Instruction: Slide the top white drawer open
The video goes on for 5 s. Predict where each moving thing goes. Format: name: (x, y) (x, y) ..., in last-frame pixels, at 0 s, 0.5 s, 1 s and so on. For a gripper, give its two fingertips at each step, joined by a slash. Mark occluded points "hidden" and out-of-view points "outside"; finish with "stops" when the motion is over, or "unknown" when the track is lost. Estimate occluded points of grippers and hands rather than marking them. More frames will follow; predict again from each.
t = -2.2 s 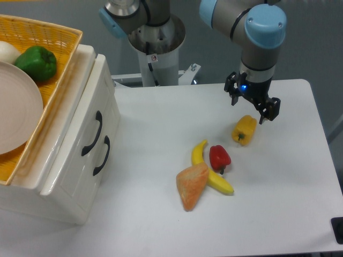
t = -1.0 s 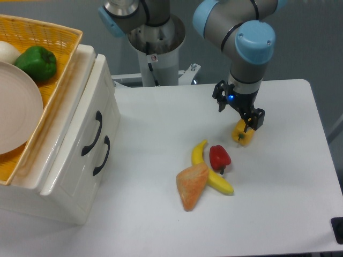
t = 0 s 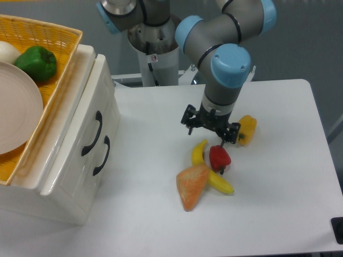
gripper: (220, 145)/(191, 133) (201, 142)/(171, 136) (176, 144)/(145, 139) (156, 146)/(125, 140) (143, 145)/(112, 137) (130, 144)/(99, 135) (128, 143)/(97, 134) stops

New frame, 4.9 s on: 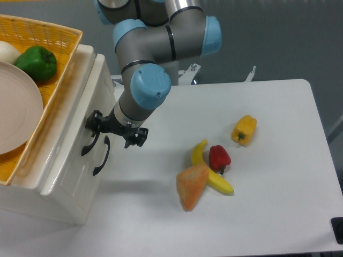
white drawer with black handle: (78, 128) (79, 129) (80, 130) (83, 131) (86, 132) (88, 132) (90, 133) (92, 133) (95, 135) (97, 135) (100, 136)
gripper: (125, 145)/(95, 134) (127, 145)/(97, 135) (130, 145)/(100, 136) (136, 146)/(106, 136) (144, 147)/(113, 138) (148, 148)/(118, 138) (154, 148)/(124, 139) (159, 149)/(129, 140) (165, 150)/(135, 142) (172, 150)/(142, 142) (177, 153)/(147, 145)

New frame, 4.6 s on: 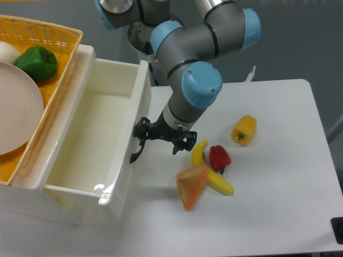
white drawer with black handle: (98, 135) (100, 137) (102, 137) (103, 137) (105, 138) (106, 138) (107, 139) (106, 139) (105, 139) stops
gripper: (173, 151)/(142, 143) (178, 153)/(147, 145) (179, 154)/(149, 146) (185, 154)/(154, 147) (186, 157)/(155, 150) (192, 157)/(161, 151) (193, 157)/(162, 151) (187, 159)/(157, 153) (185, 160)/(155, 153) (183, 159)/(153, 152) (181, 159)/(152, 151)

